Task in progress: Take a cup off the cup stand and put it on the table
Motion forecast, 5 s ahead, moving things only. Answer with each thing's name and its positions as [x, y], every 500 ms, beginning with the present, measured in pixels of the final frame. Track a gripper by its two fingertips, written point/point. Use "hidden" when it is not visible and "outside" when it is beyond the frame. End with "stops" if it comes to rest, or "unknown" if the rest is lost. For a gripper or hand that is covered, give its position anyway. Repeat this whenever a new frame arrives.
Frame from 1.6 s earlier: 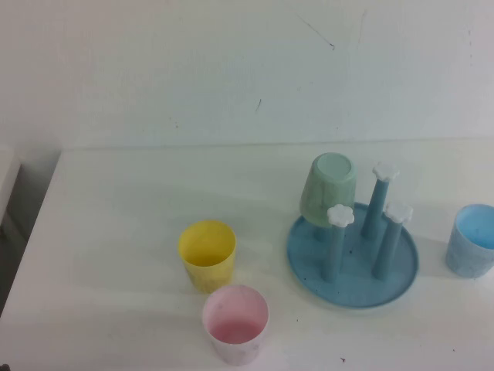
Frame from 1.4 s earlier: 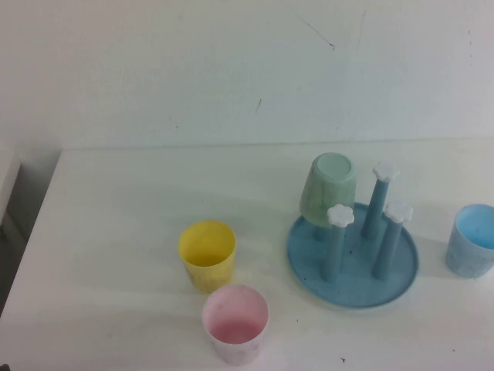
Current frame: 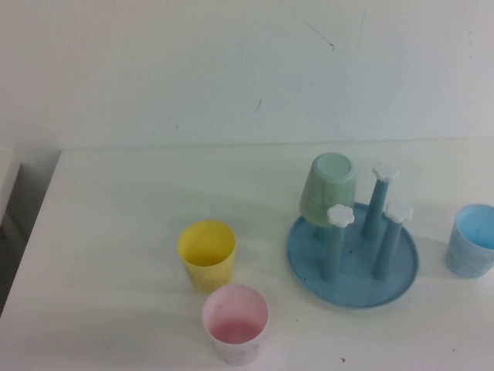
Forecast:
green plastic cup: [328, 190] [328, 190] [328, 190] [328, 190] [328, 190] [328, 190] [328, 190] [331, 165] [336, 134] [486, 15] hidden
robot's left gripper: outside outside outside [45, 286]/[45, 286] [223, 179]/[223, 179] [317, 144]/[320, 145] [316, 146]/[357, 175] [320, 157]/[354, 181] [331, 94]/[367, 116] outside outside

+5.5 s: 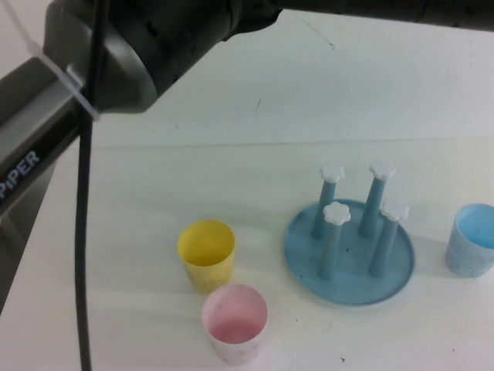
green plastic cup: hidden hidden [492, 283] [469, 296] [462, 310] stops
robot's left gripper: outside outside [380, 130]/[381, 131] [258, 241]/[259, 242] [212, 264]/[213, 265] [155, 204]/[156, 205] [71, 231]/[73, 232] [73, 329]/[74, 330] [75, 327]/[76, 328] [70, 327]/[71, 327] outside
robot's right gripper: outside outside outside [467, 324]/[469, 323] [452, 331]/[454, 329] [443, 304]/[458, 289] outside outside outside stops

